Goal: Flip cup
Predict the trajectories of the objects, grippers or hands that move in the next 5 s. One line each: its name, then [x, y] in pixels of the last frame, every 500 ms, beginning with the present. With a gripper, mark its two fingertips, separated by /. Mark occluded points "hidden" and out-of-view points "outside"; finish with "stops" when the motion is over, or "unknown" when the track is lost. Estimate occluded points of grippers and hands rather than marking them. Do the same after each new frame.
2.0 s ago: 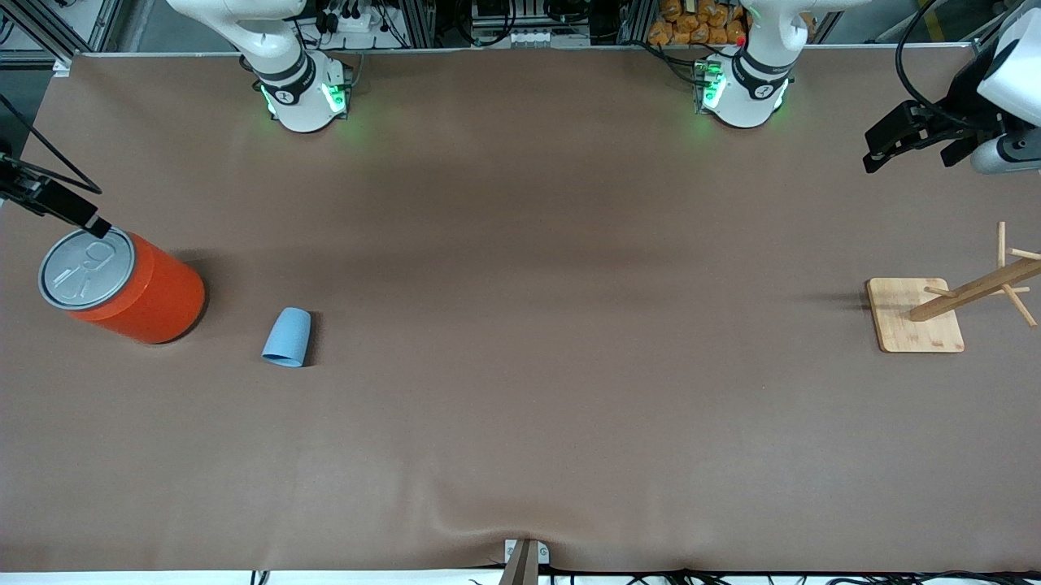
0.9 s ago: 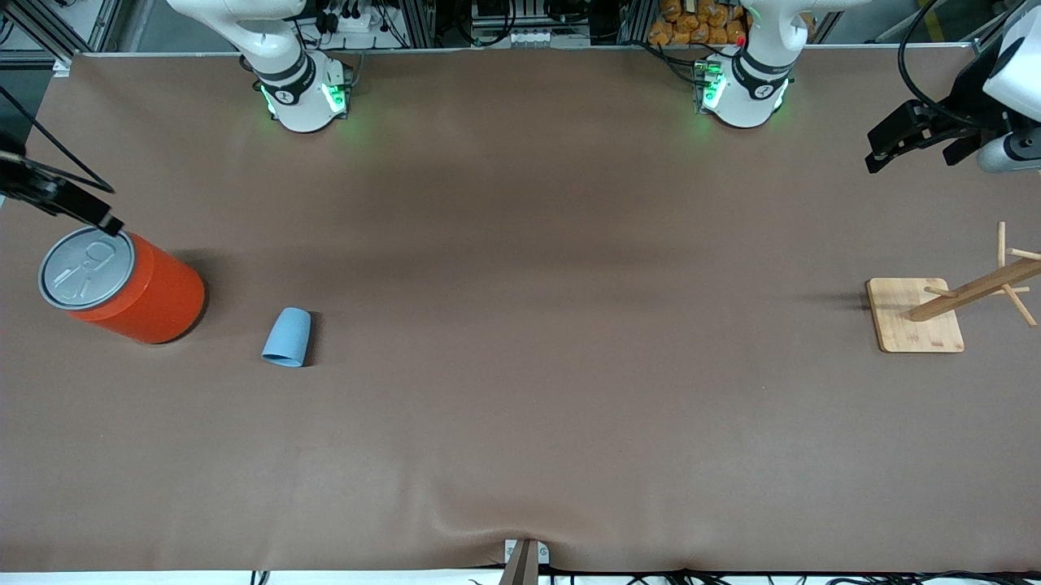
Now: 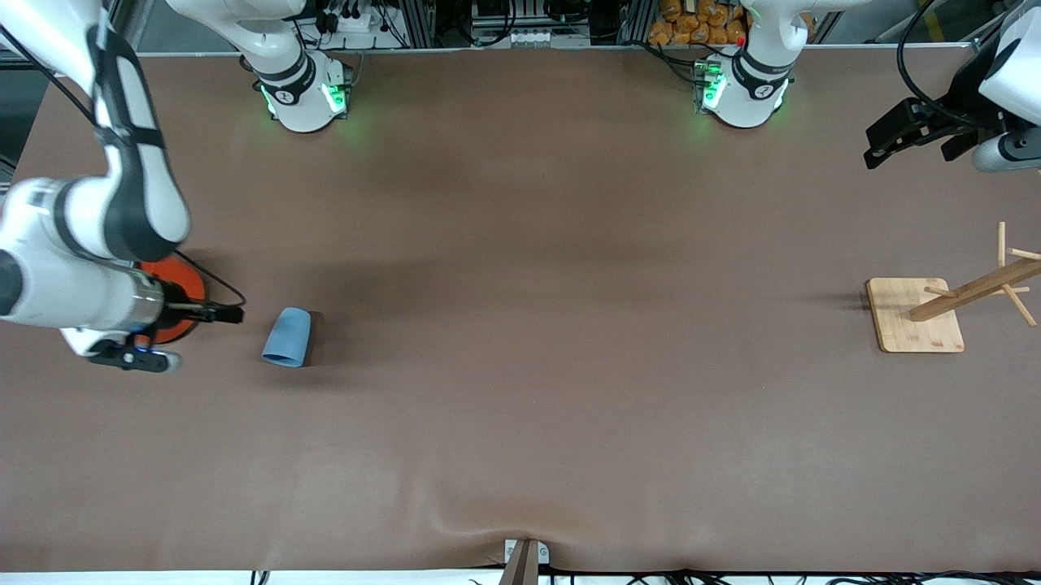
light blue cup: [288, 336] [288, 336] [288, 336] [305, 334] [365, 341] [421, 330] [473, 315] [524, 299] [535, 298] stops
robot's right gripper: [191, 309]/[238, 316] [233, 330]/[275, 336] [259, 342]/[298, 347] [280, 340]/[316, 340] [345, 356]/[380, 338] [450, 351]/[470, 318] [527, 313]/[533, 279] [541, 310]/[541, 278] [545, 313]/[545, 280] [543, 316]/[544, 278] [542, 288]/[543, 246]

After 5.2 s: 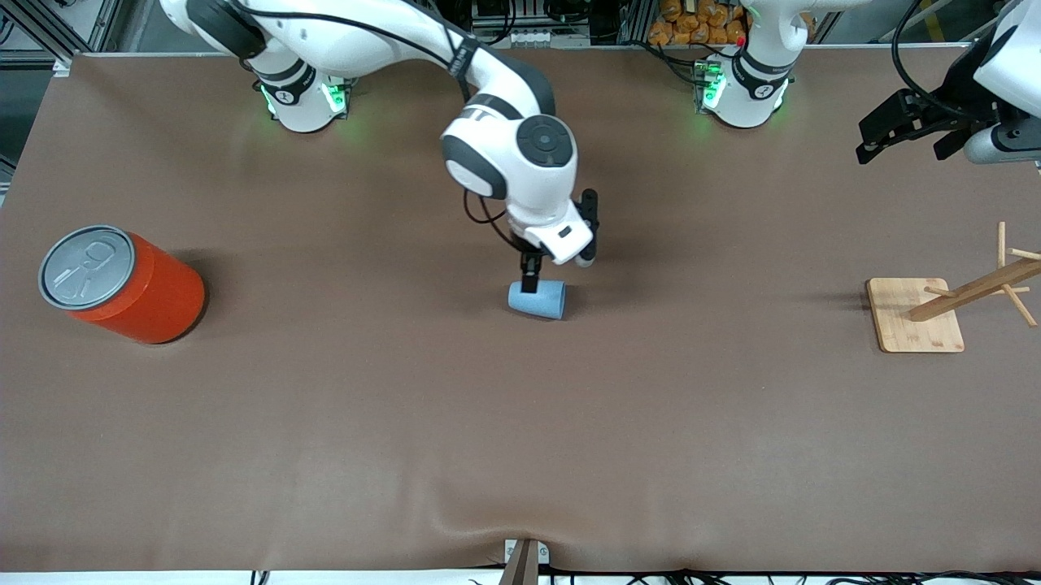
robot's left gripper: [862, 158]/[933, 154] [862, 156]/[932, 152] [861, 156]/[932, 152] [855, 154]/[926, 152] [860, 151]/[931, 148] [861, 150]/[933, 147] [861, 150]/[933, 147] [827, 171]/[893, 171] [676, 259]/[727, 264] [602, 270]/[644, 273] [569, 273]/[604, 274]
robot's right gripper: [527, 287]/[531, 243] [411, 349]/[434, 300] [222, 385]/[268, 342] [117, 321]/[181, 312] [69, 265]/[120, 290] [85, 237]/[132, 261] [23, 209]/[84, 225] [22, 218]/[82, 230] [26, 214]/[86, 225] stops

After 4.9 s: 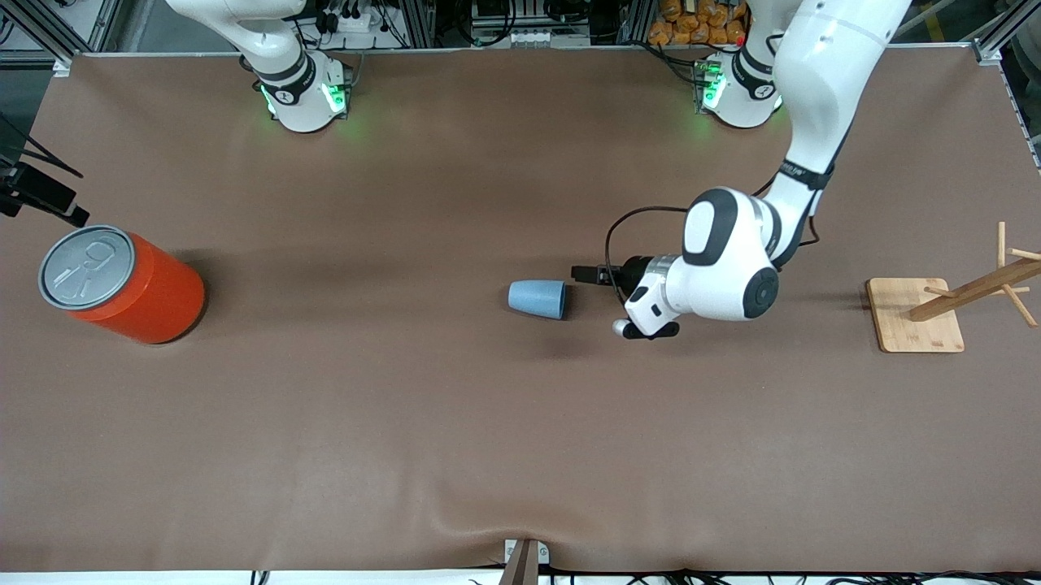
light blue cup: [537, 299] [537, 299] [537, 299] [537, 299] [536, 298] [541, 298] [608, 320] [675, 343] [735, 360] [765, 356] [786, 351]
robot's left gripper: [572, 271]/[609, 272] [560, 280]/[590, 283] [552, 286]/[574, 289] [546, 292]/[566, 295] [539, 294]/[555, 295] [528, 289]/[532, 289] [535, 300]/[537, 300] [618, 331]/[620, 331] [736, 348]/[739, 349] [766, 345]/[769, 345] [774, 346]/[777, 346]

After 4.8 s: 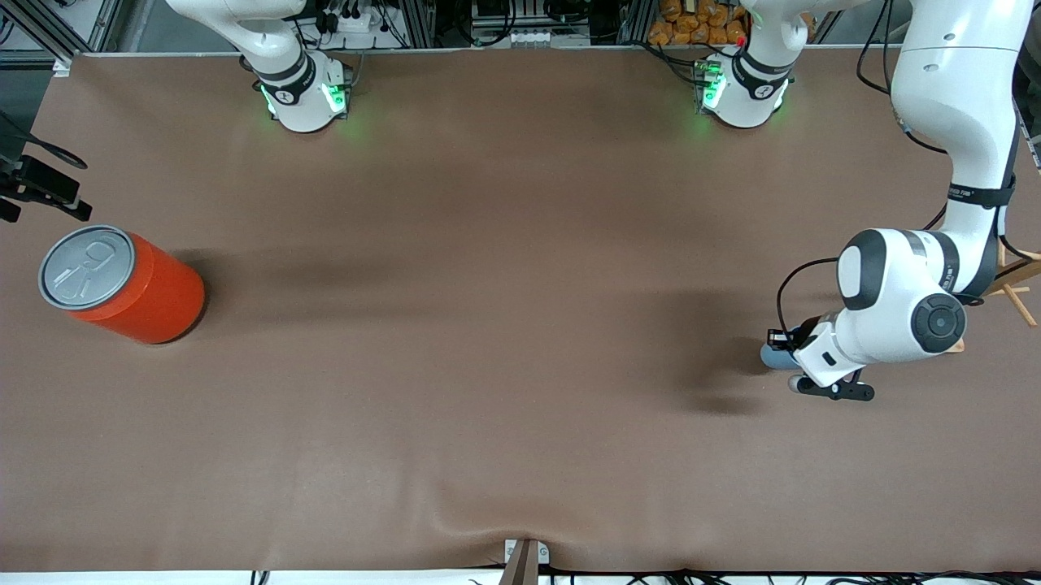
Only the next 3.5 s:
robot's left gripper: [775, 346]/[777, 346] [774, 345]/[777, 345] [759, 346]/[791, 347] [793, 344]/[847, 347] [869, 267]/[938, 270] [901, 194]/[978, 196] [882, 196]/[956, 197] [876, 194]/[946, 188]

